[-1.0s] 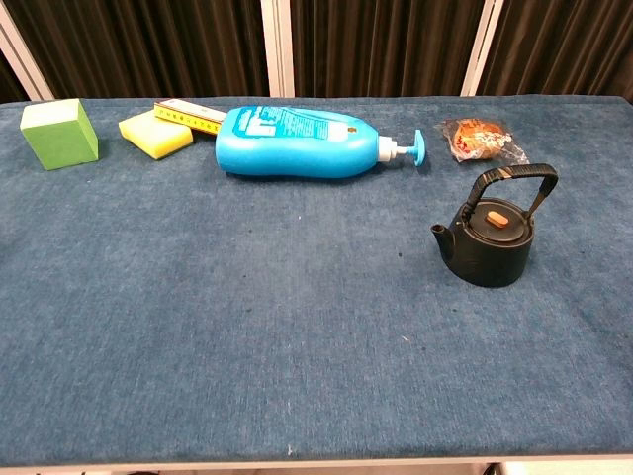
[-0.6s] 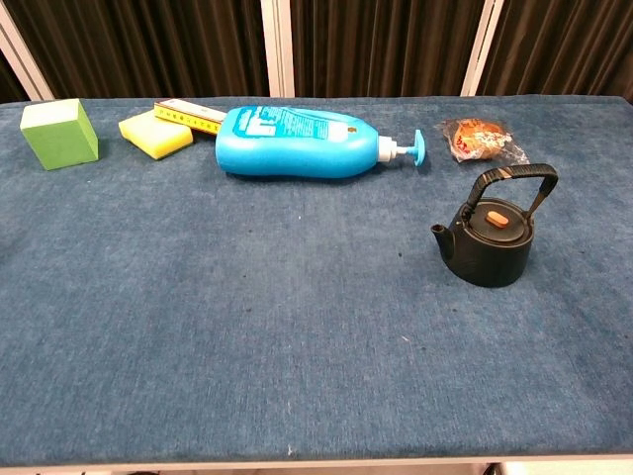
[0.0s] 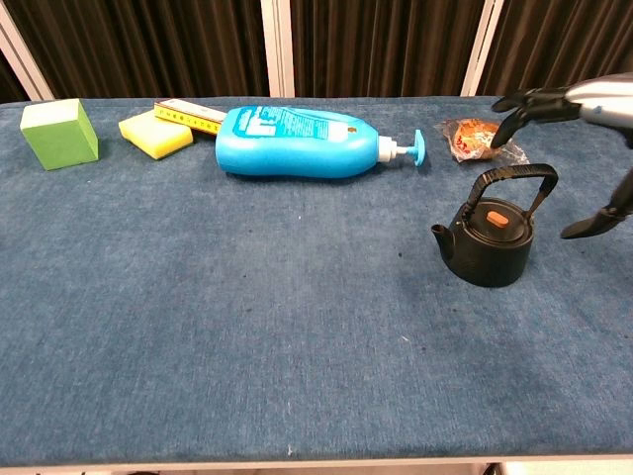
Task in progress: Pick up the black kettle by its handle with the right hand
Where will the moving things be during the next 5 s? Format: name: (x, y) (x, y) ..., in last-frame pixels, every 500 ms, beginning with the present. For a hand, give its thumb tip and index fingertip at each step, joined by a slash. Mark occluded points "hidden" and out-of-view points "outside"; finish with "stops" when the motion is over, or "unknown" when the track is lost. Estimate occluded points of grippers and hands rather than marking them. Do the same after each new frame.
black kettle: (491, 235) (491, 235) (491, 235) (491, 236) (491, 238) (495, 243) (500, 239) (506, 216) (511, 181) (518, 177) (498, 173)
right robot hand: (563, 235)/(494, 145) (525, 246)/(481, 182) (524, 246)/(509, 204) (518, 250)/(517, 211) (516, 261)/(539, 222) (519, 264)/(556, 211) (504, 254)/(557, 198) (487, 202)/(557, 160) (481, 132)/(563, 110) (485, 135)/(567, 112) (454, 137)/(531, 111)

